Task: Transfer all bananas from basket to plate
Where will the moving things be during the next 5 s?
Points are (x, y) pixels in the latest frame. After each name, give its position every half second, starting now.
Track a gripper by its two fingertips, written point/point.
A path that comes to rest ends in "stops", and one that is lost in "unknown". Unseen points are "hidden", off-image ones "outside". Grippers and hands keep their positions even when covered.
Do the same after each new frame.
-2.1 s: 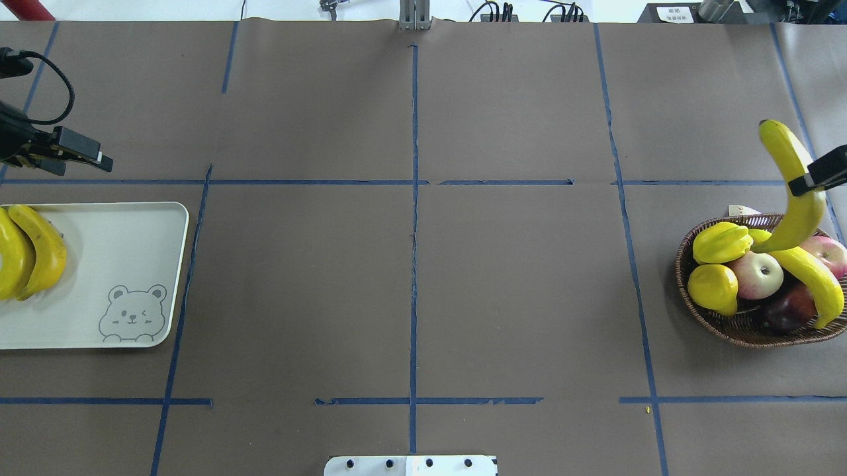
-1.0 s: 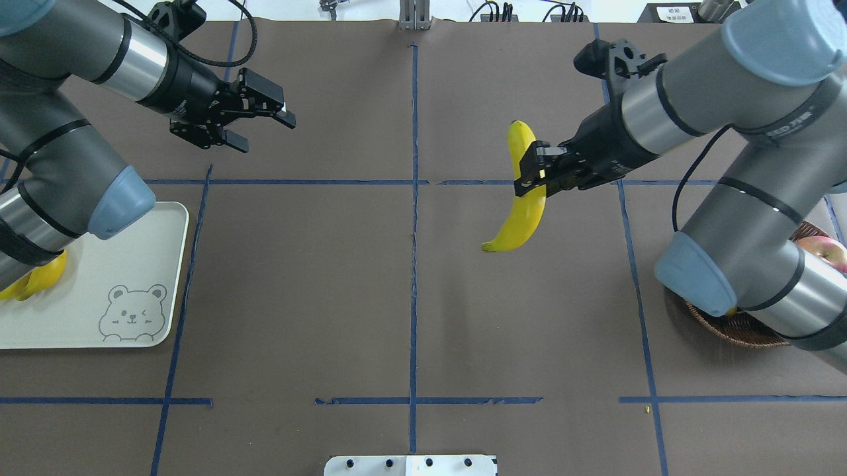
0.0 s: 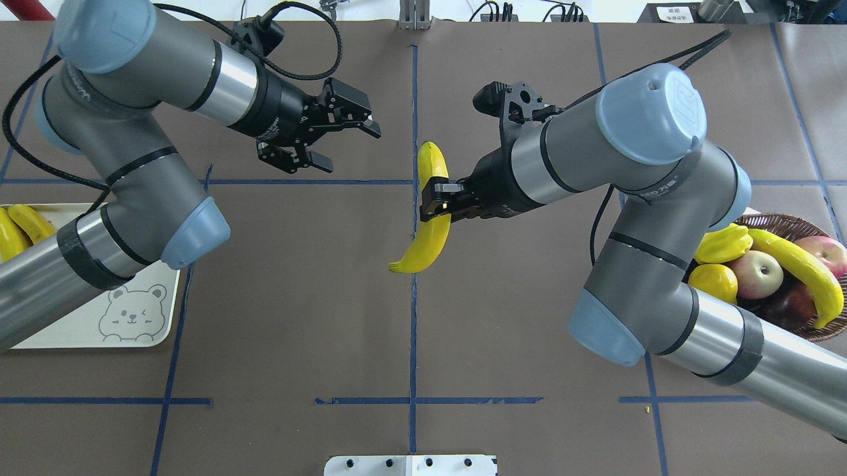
smooth yellow banana: (429, 213) (396, 229) (394, 231) (380, 230) (367, 229) (334, 222) (247, 195) (164, 204) (83, 238) (74, 243) (74, 241)
robot's left gripper: (355, 173)/(399, 139) (377, 191)/(423, 158) (388, 204)/(427, 177) (401, 200)/(418, 188) (391, 198)/(407, 187) (341, 186)/(355, 174) (240, 151)/(253, 137) (131, 180)/(145, 168) (67, 206)/(84, 195) (56, 216)/(75, 204) (5, 205)/(51, 178)
robot's right gripper: (408, 222)/(431, 224) (388, 233)/(411, 235) (386, 233)/(410, 236) (386, 233)/(410, 235) (379, 220)/(433, 227) (413, 195)/(467, 205) (465, 177)/(520, 186) (524, 152)/(581, 155) (545, 144)/(603, 145) stops

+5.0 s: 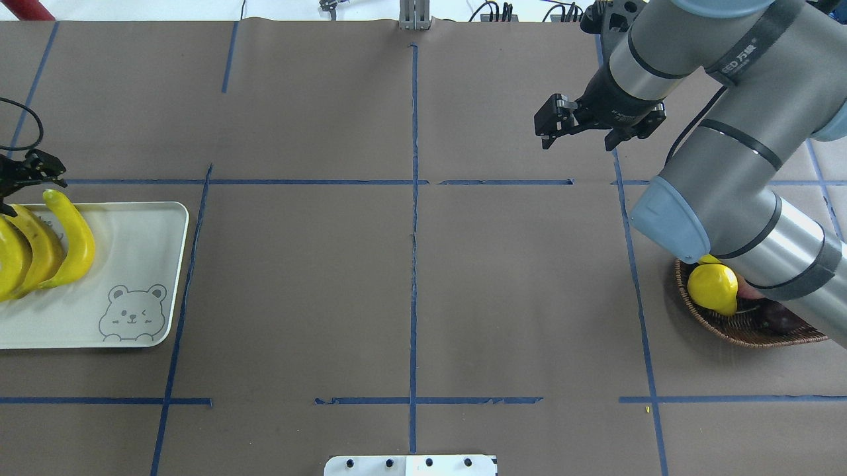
tapered yellow banana: hidden (807, 271) (807, 271) (807, 271) (807, 271) (807, 271) (807, 271) (808, 259) (809, 238) (810, 217) (728, 181)
robot's left gripper: (3, 204)/(50, 176) outside/(37, 159) outside/(46, 155) outside/(48, 154) outside/(48, 153) outside/(48, 153) outside/(47, 154) outside/(47, 155) outside/(48, 154) outside/(52, 153) (39, 164)/(90, 151)
robot's right gripper: (547, 144)/(604, 145) (594, 147)/(651, 143) (697, 202)/(753, 186) (782, 255)/(831, 231) (805, 284)/outside (806, 287)/outside (804, 287)/(841, 269) (805, 282)/(822, 273) (813, 273)/(829, 266) (810, 219)/(826, 214) (701, 176)/(718, 175)

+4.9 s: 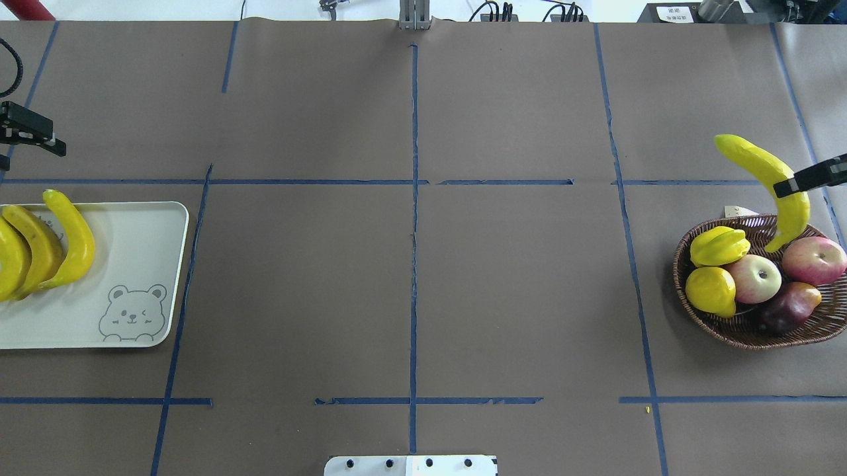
tapered yellow banana: (777, 184) (592, 175) (479, 188) (428, 195) (407, 201) (402, 207) (402, 210) stops
robot's left gripper: (25, 165)/(76, 152) (114, 162)/(163, 141) (225, 170)/(270, 136) (315, 182)/(356, 141) (350, 189)/(389, 144) (363, 191)/(401, 146) (373, 201)/(408, 160) (380, 202)/(414, 162) (384, 200)/(413, 164) (393, 193)/(408, 174) (388, 190)/(403, 172)
robot's right gripper: (738, 180)/(754, 178) (588, 173)/(606, 175) (474, 188)/(494, 191) (410, 196)/(432, 200) (397, 204)/(419, 208) (393, 211)/(414, 215) (392, 213)/(413, 216) (392, 214)/(413, 217) (392, 215)/(414, 218) (393, 215)/(414, 218) (385, 202)/(437, 215)

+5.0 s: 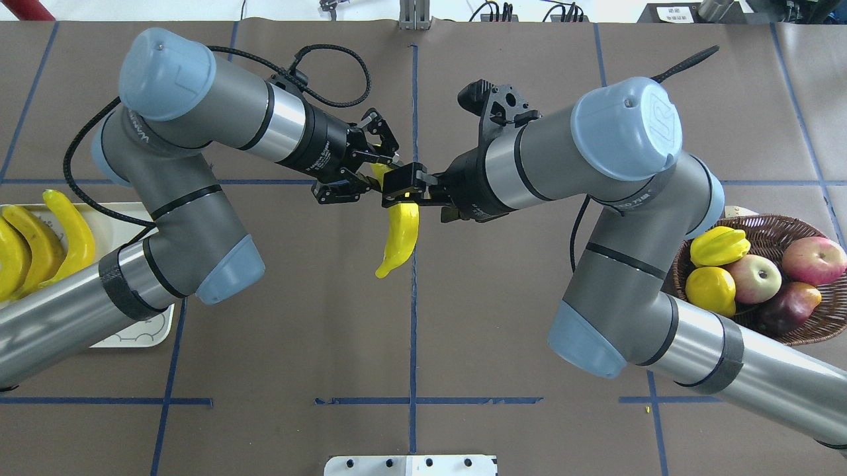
tapered yellow banana: (398, 214) (322, 192) (233, 193) (133, 226) (100, 239) stops
robot's left gripper: (388, 190)/(403, 172) (320, 177)/(333, 159) (224, 170)/(237, 154) (115, 209)/(131, 196) (71, 223)/(89, 211) (78, 215)/(95, 203) (74, 215)/(101, 198) (16, 208)/(68, 189) outside outside outside
robot's right gripper: (386, 202)/(438, 215) (435, 184)/(490, 201) (513, 177)/(572, 183) (592, 161)/(653, 154) (620, 159)/(680, 148) (621, 161)/(682, 150) (624, 160)/(684, 150) (644, 153)/(705, 142) (736, 148)/(795, 132) outside outside

